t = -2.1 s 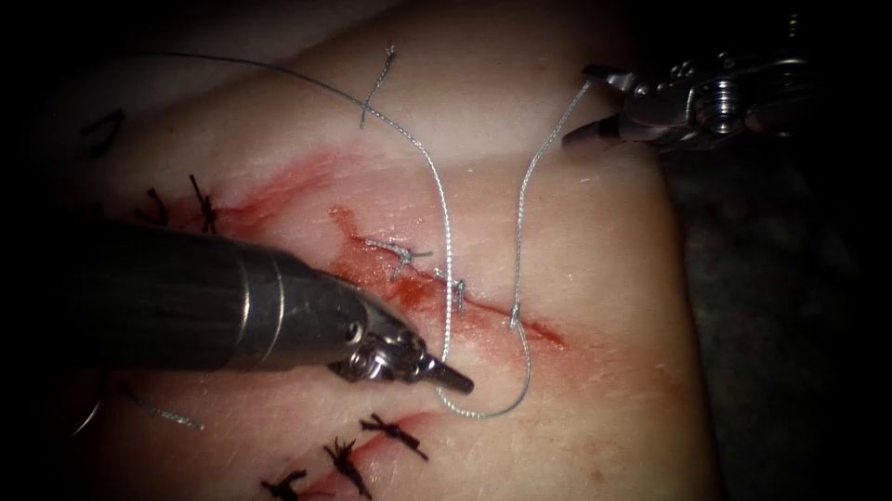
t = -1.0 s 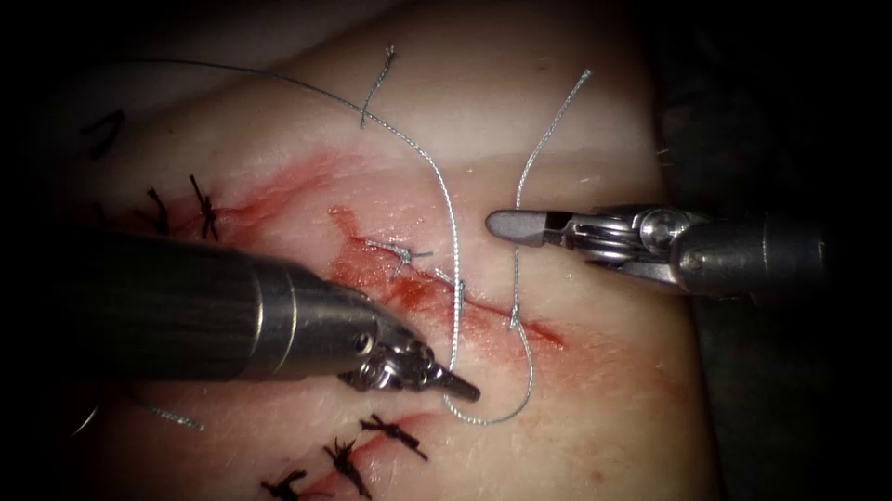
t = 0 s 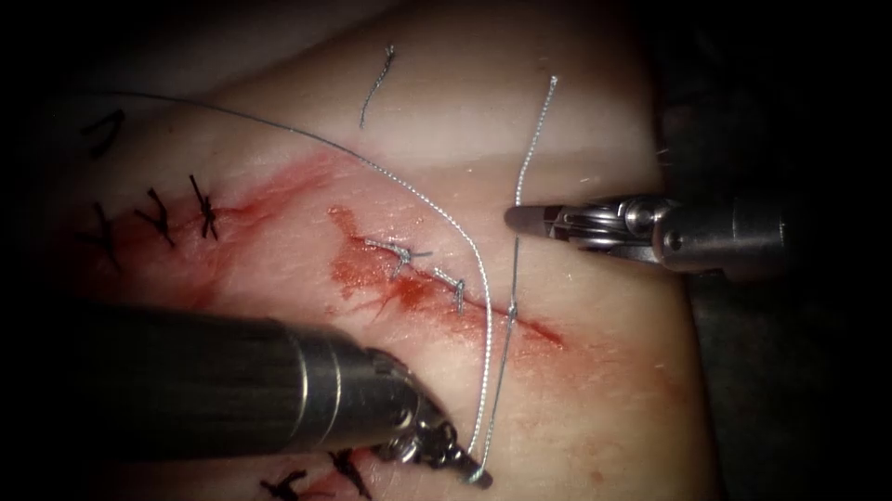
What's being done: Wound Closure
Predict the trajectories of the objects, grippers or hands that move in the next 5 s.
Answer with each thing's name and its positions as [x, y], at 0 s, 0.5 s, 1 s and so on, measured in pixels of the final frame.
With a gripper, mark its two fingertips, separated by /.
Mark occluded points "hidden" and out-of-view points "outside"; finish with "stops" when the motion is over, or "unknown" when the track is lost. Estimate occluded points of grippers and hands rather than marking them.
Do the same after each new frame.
long gray suture thread: [474, 248] [474, 256] [478, 246] [449, 203] [468, 182] [458, 176] [440, 176] [429, 171] [425, 172] [423, 175] [414, 173]
short gray suture tail: [521, 182] [516, 198] [425, 239] [414, 213] [418, 220] [421, 223] [416, 223] [406, 223] stops
left gripper: [491, 479]/[485, 487] [499, 499]/[493, 499] [496, 499]/[491, 499] [489, 289]/[486, 296] [509, 218]/[506, 225] [505, 212]/[503, 220] [491, 243]/[490, 251] [480, 270]/[481, 277] [475, 293]/[476, 300] [473, 310]/[473, 317] [461, 314]/[461, 321]
right gripper: [505, 218]/[506, 214] [500, 241]/[502, 237] [500, 221]/[537, 206] [545, 153]/[548, 147] [491, 253]/[493, 248] [459, 299]/[460, 294] [449, 303]/[450, 297] [444, 302]/[446, 297] [448, 292]/[452, 286] [456, 280]/[460, 275] [449, 288]/[453, 283]

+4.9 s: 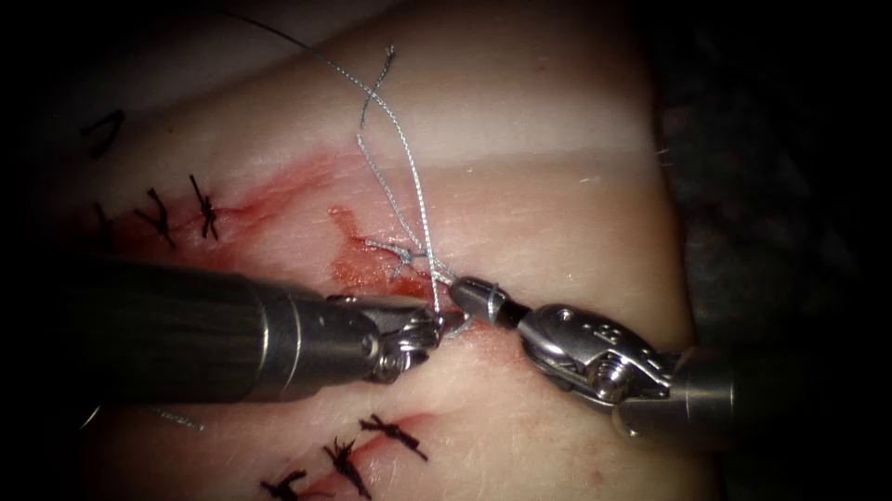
long gray suture thread: [415, 174] [410, 170] [422, 163] [429, 161] [435, 160] [436, 162] [433, 164] [421, 167] [390, 170] [388, 178] [405, 189]
short gray suture tail: [404, 223] [408, 216] [407, 216] [412, 209] [417, 205] [418, 212] [420, 218] [419, 220] [415, 223] [435, 218] [463, 242]
left gripper: [466, 316]/[466, 323] [440, 305]/[440, 312] [453, 289]/[454, 296] [459, 292]/[461, 299] [464, 294]/[466, 301] [464, 293]/[465, 299] [466, 299]/[467, 306] [470, 312]/[472, 319] [469, 311]/[470, 318] [447, 290]/[448, 297] [432, 258]/[434, 266]
right gripper: [450, 288]/[454, 283] [443, 289]/[447, 284] [457, 269]/[463, 263] [446, 264]/[453, 258] [438, 260]/[445, 255] [441, 261]/[448, 255] [439, 268]/[456, 257] [431, 277]/[461, 257] [424, 274]/[450, 256] [449, 269]/[462, 258] [481, 295]/[483, 288]

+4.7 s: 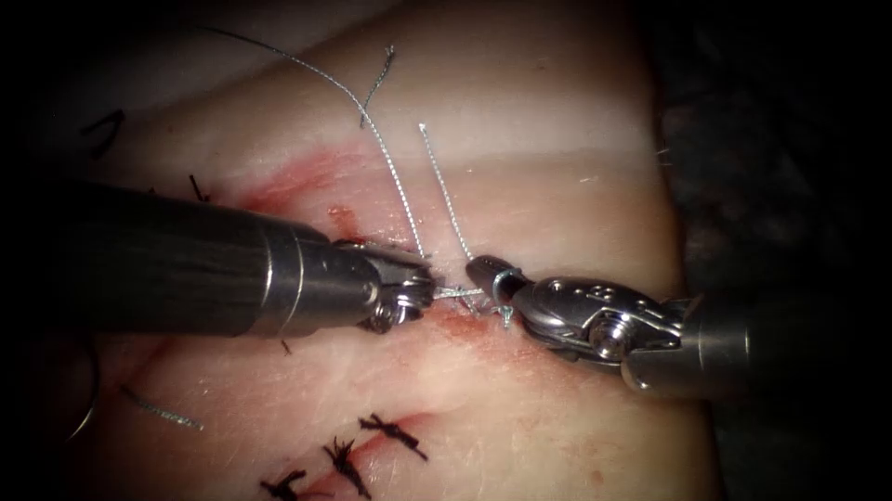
long gray suture thread: [397, 182] [411, 193] [424, 204] [438, 214] [446, 214] [455, 213] [450, 210] [446, 209] [446, 209] [447, 209] [459, 208]
short gray suture tail: [450, 213] [471, 262] [492, 310] [513, 359] [514, 358] [514, 357] [518, 338] [520, 328] [520, 328] [518, 328] [520, 359]
left gripper: [433, 277]/[435, 284] [432, 246]/[433, 253] [430, 215]/[431, 223] [428, 184]/[429, 192] [438, 182]/[439, 191] [448, 181]/[450, 190] [456, 180]/[456, 188] [459, 180]/[459, 188] [459, 180]/[459, 188] [460, 179]/[460, 187] [466, 168]/[466, 176]
right gripper: [468, 267]/[474, 260] [489, 314]/[489, 306] [509, 360]/[505, 352] [530, 406]/[520, 398] [531, 404]/[521, 396] [532, 403]/[522, 394] [553, 378]/[558, 359] [520, 373]/[561, 329] [491, 379]/[548, 327] [502, 373]/[536, 342] [521, 384]/[524, 376]

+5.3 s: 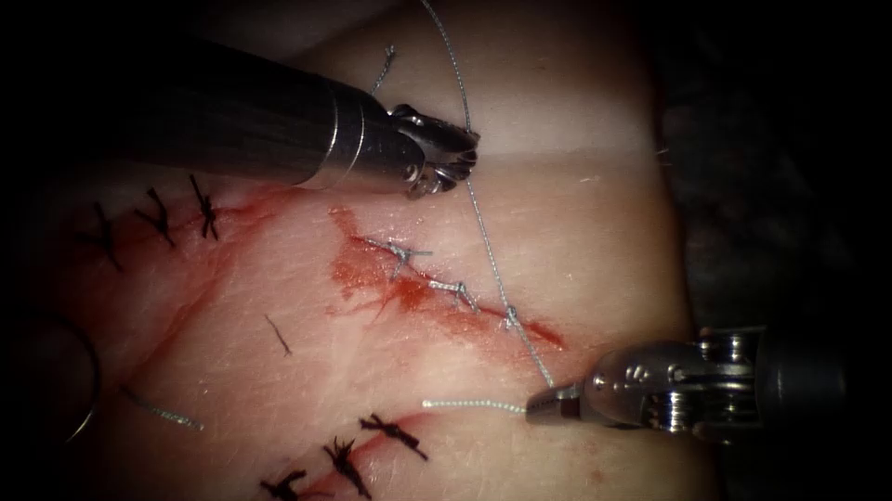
long gray suture thread: [475, 206] [491, 209] [493, 209] [499, 209] [510, 209] [540, 209] [541, 209] [540, 209] [509, 183] [458, 141] [407, 99]
short gray suture tail: [525, 404] [530, 415] [517, 411] [547, 409] [570, 408] [572, 408] [574, 408] [574, 408] stops
left gripper: [470, 152]/[470, 160] [486, 153]/[486, 161] [498, 156]/[498, 164] [529, 144]/[528, 153] [561, 130]/[559, 139] [594, 112]/[591, 121] [597, 117]/[595, 125] [599, 118]/[596, 127] [563, 117]/[560, 126] [501, 116]/[499, 124] [440, 114]/[439, 123]
right gripper: [527, 416]/[527, 408] [530, 433]/[523, 424] [509, 436]/[502, 427] [530, 366]/[544, 336] [538, 306]/[568, 261] [493, 289]/[522, 249] [467, 278]/[496, 243] [442, 276]/[473, 244] [454, 280]/[486, 248] [488, 284]/[520, 250] [523, 289]/[555, 252]

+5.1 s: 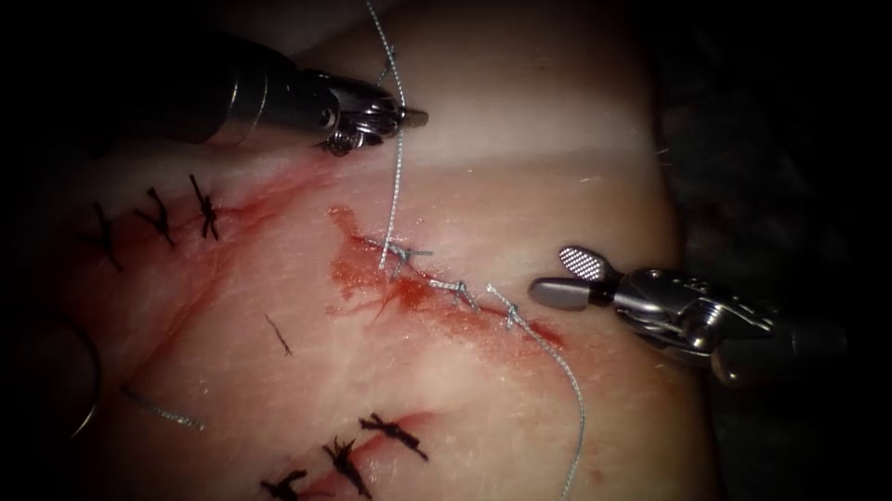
long gray suture thread: [397, 90] [424, 104] stops
short gray suture tail: [581, 405] [581, 405] [581, 405] [581, 405] [581, 405] [577, 405] [579, 369] [561, 265] [551, 215] stops
left gripper: [428, 114]/[426, 122] [347, 128]/[372, 196] [457, 227]/[458, 297] [548, 351]/[518, 384] [594, 423]/[557, 443] [598, 454]/[577, 464] [613, 397]/[605, 407] [598, 241]/[595, 255] [588, 169]/[586, 183] stops
right gripper: [530, 289]/[562, 252] [532, 278]/[563, 243] [570, 243]/[601, 215] [611, 214]/[639, 190] [616, 209]/[645, 187] [614, 208]/[643, 188] [613, 207]/[643, 188] [638, 230]/[664, 204] [594, 261]/[624, 233] [537, 270]/[569, 245] [497, 266]/[530, 241]

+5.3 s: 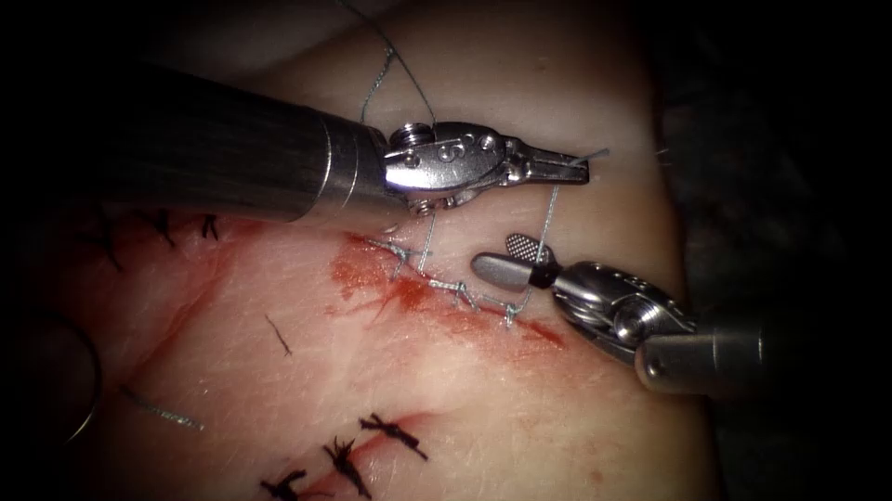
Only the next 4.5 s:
short gray suture tail: [551, 209] [551, 207] [548, 204] [543, 197] [511, 178] [399, 200] [272, 250] [262, 257] stops
left gripper: [590, 164]/[588, 178] [590, 164]/[588, 178] [590, 163]/[589, 177] [587, 158]/[586, 172] [552, 142]/[551, 157] [438, 168]/[436, 183] [303, 220]/[306, 247] [256, 189]/[279, 265] [270, 136]/[293, 227] [336, 92]/[343, 178]
right gripper: [472, 263]/[507, 238] [450, 259]/[486, 235] [456, 263]/[474, 249] [459, 267]/[469, 258] [463, 273]/[493, 247] [496, 263]/[524, 237] [532, 241]/[558, 214] [535, 241]/[561, 214] [539, 239]/[564, 211] [548, 230]/[573, 203]

